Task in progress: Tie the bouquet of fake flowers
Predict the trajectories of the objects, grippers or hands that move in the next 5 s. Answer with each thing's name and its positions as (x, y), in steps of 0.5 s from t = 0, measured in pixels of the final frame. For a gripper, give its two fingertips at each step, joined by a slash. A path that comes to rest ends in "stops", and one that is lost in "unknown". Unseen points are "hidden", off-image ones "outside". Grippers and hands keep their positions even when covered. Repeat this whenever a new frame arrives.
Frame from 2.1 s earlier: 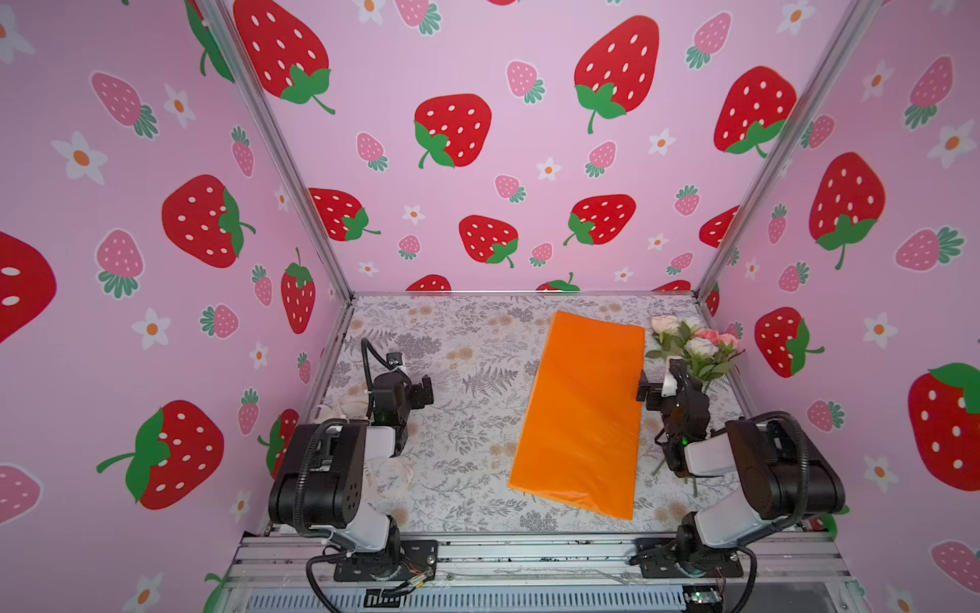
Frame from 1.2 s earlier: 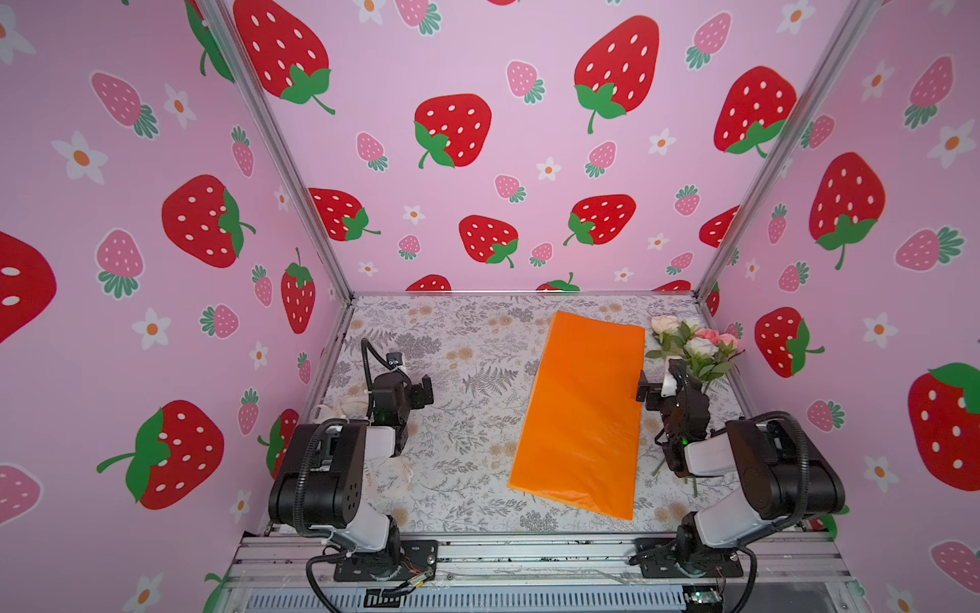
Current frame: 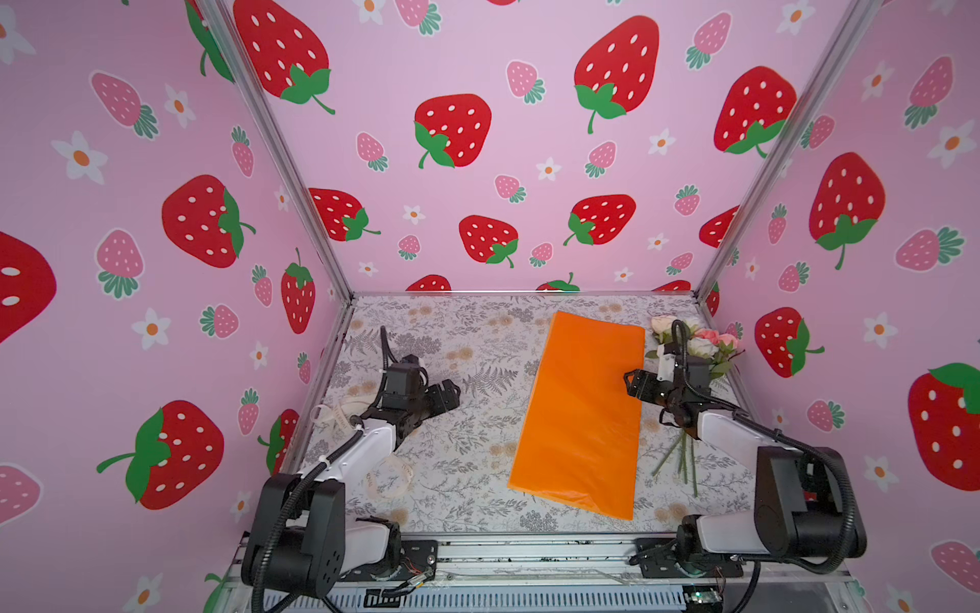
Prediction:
orange wrapping paper: (582, 415) (582, 415) (582, 415) (567, 411) (548, 409) (535, 412) (532, 414) (531, 415) (530, 413) stops
robot's left gripper: (426, 399)/(455, 387) (463, 412)/(492, 405) (460, 413)/(490, 406) (460, 414)/(490, 407) (465, 409)/(492, 400) (470, 413)/(489, 400) (475, 405)/(488, 394) (476, 404)/(489, 393) (482, 402)/(495, 390) (481, 390)/(495, 377) (482, 384)/(494, 373)
robot's right gripper: (627, 373)/(652, 382) (623, 395)/(639, 403) (629, 392)/(648, 401) (621, 394)/(625, 396) (591, 377)/(591, 377) (572, 380)/(572, 380) stops

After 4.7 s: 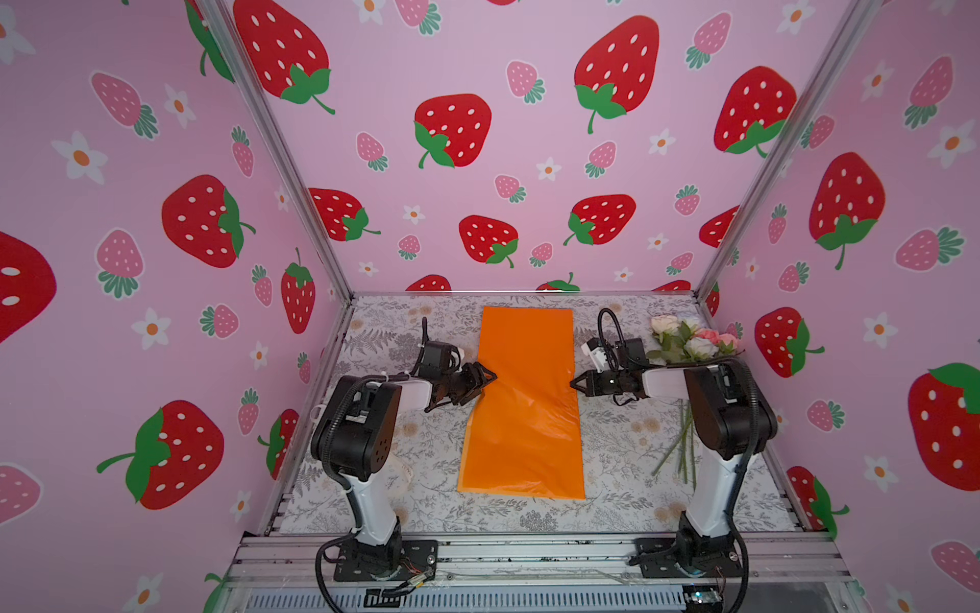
robot's left gripper: (482, 389)/(495, 376) (483, 376)/(494, 365) (489, 382)/(499, 371) (485, 364)/(500, 353) (490, 364)/(500, 356) (499, 367)/(500, 366) (494, 353)/(494, 352) (488, 343)/(488, 343) (487, 342)/(487, 341) (486, 341)/(487, 339) (465, 354)/(483, 338)
robot's right gripper: (570, 384)/(570, 384) (573, 379)/(573, 379) (573, 379)/(573, 379) (570, 378)/(570, 378) (570, 379)/(570, 379) (572, 374)/(579, 374) (559, 403)/(570, 390) (519, 479)/(525, 449) (521, 488)/(530, 460) (537, 445)/(540, 441) (582, 384)/(582, 384)

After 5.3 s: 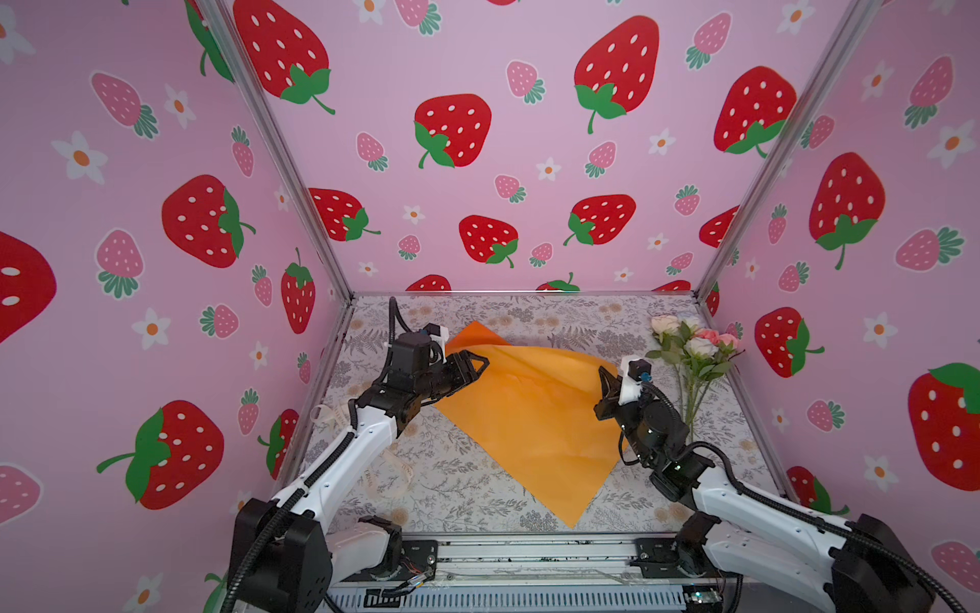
orange wrapping paper: (534, 415) (534, 412) (541, 405) (557, 377) (539, 386) stops
robot's left gripper: (469, 369)/(485, 360) (502, 396)/(516, 392) (500, 418)/(511, 413) (490, 418)/(500, 413) (475, 418)/(484, 412) (464, 420)/(473, 412) (475, 415)/(487, 406) (480, 417)/(492, 409) (474, 406)/(490, 401) stops
robot's right gripper: (602, 369)/(602, 368) (609, 364)/(609, 364) (625, 360)/(625, 360) (662, 352)/(662, 352) (638, 360)/(638, 360) (633, 352)/(643, 360) (606, 361)/(613, 364) (595, 399)/(601, 401) (654, 364)/(662, 368) (686, 377)/(691, 381) (687, 383)/(696, 388)

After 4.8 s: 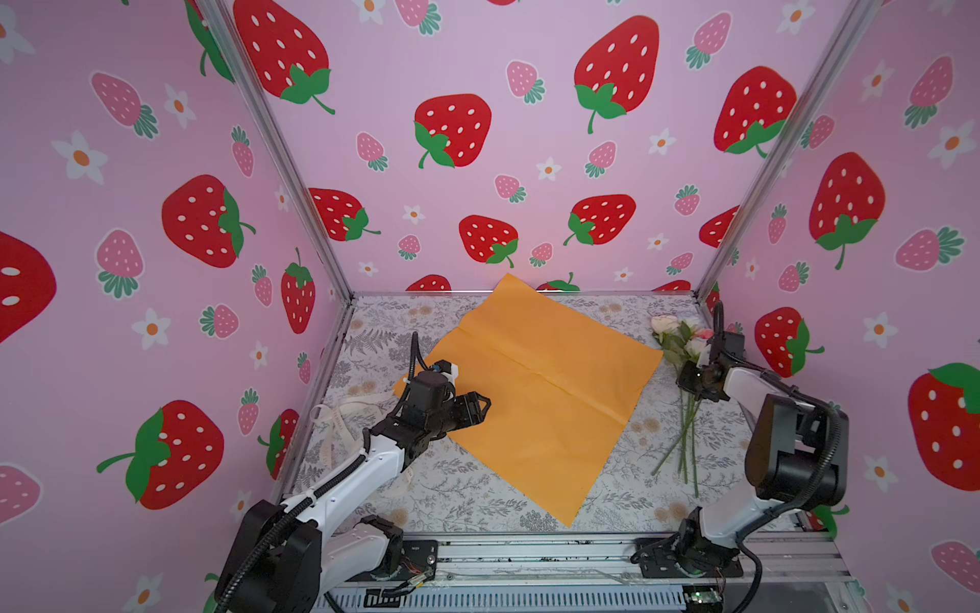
white fake flower: (695, 388) (695, 390) (694, 388) (688, 336) (542, 333) (523, 343) (511, 349) (507, 349) (498, 351) stops
robot's left gripper: (469, 407)/(489, 402) (466, 407)/(487, 401) (468, 411)/(488, 405) (466, 414)/(489, 407) (435, 413)/(464, 401) (429, 418)/(457, 403) (432, 417)/(459, 402) (435, 421)/(460, 406) (448, 420)/(472, 405) (457, 422)/(481, 408) (498, 418)/(526, 410)
robot's right gripper: (681, 380)/(688, 384) (686, 390)/(699, 396) (694, 391)/(698, 393) (685, 344)/(686, 345) (548, 335)/(549, 335) (510, 348)/(511, 348) (510, 352)/(513, 353) (505, 340)/(514, 343) (558, 323)/(568, 327) (540, 351)/(550, 352) (661, 363)/(672, 369)

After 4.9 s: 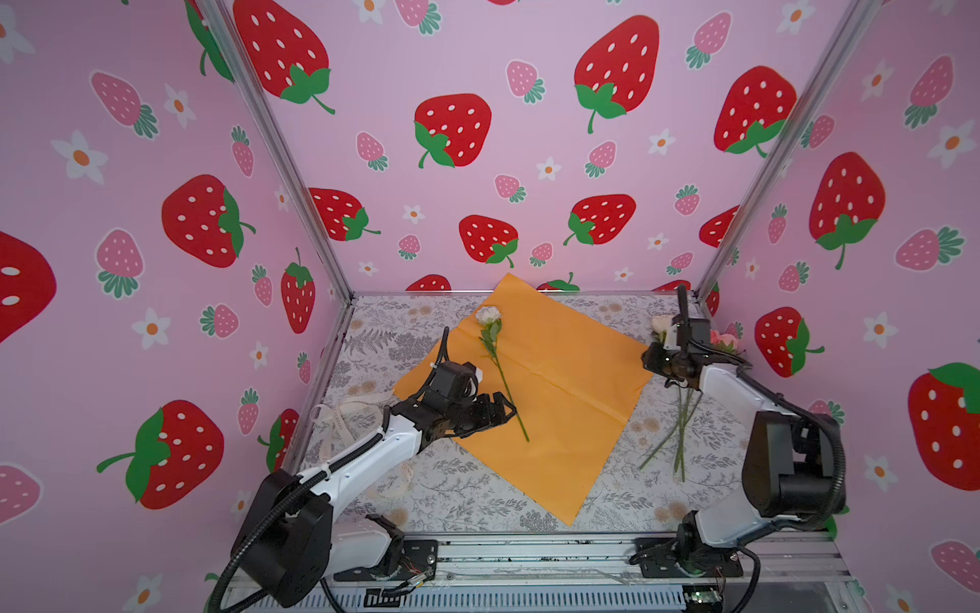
cream fake rose: (672, 363) (672, 363) (672, 363) (675, 345) (657, 324) (559, 317) (524, 329) (518, 336) stops
robot's left gripper: (486, 421)/(513, 411) (515, 419)/(544, 414) (514, 418)/(543, 414) (514, 418)/(542, 413) (511, 413)/(539, 409) (438, 413)/(463, 392) (435, 430)/(459, 408) (439, 432)/(462, 410) (457, 431)/(481, 412) (518, 422)/(548, 415) (552, 421)/(584, 420)
robot's right gripper: (635, 355)/(646, 360) (674, 383)/(685, 388) (671, 387)/(681, 390) (676, 374)/(677, 375) (657, 368)/(657, 369) (563, 342)/(563, 342) (528, 349)/(528, 349) (520, 357)/(524, 359) (544, 346)/(555, 349) (677, 385)/(686, 393) (696, 390)/(706, 397)

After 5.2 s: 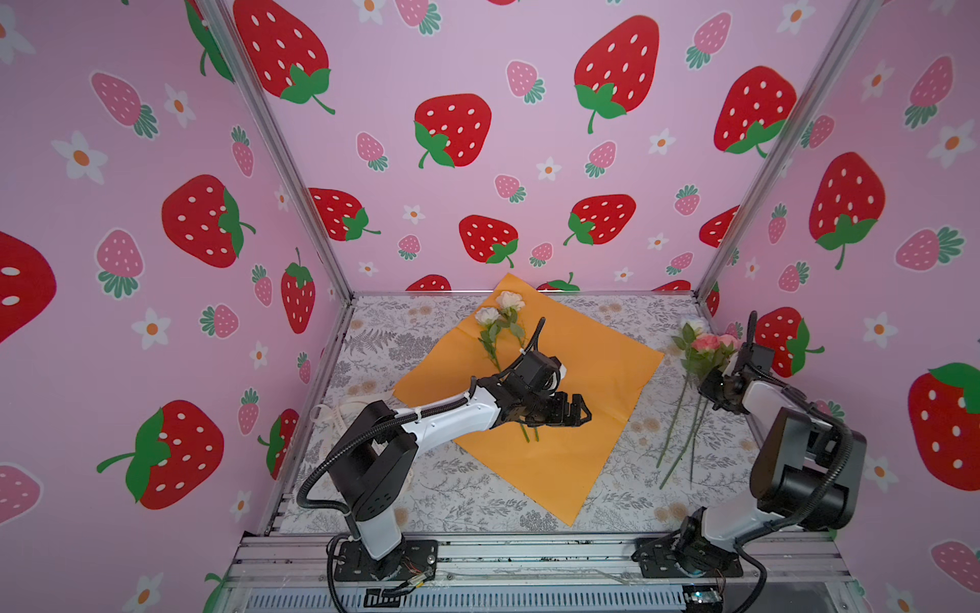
pink fake rose: (700, 382) (700, 382) (699, 382) (705, 360) (634, 323) (545, 326) (537, 333) stops
robot's left gripper: (558, 418)/(590, 418) (563, 422)/(594, 423) (563, 419)/(593, 418) (557, 411)/(588, 410) (495, 405)/(528, 399) (444, 419)/(475, 403) (442, 425)/(473, 408) (453, 429)/(484, 412) (509, 416)/(542, 411) (555, 418)/(589, 420) (573, 415)/(608, 419)
robot's right gripper: (704, 386)/(714, 394) (699, 393)/(710, 400) (696, 393)/(701, 397) (707, 372)/(708, 373) (644, 341)/(644, 341) (552, 337)/(553, 337) (540, 342)/(543, 343) (546, 344)/(556, 347) (656, 365)/(666, 371) (682, 379)/(693, 386) (679, 367)/(688, 371)

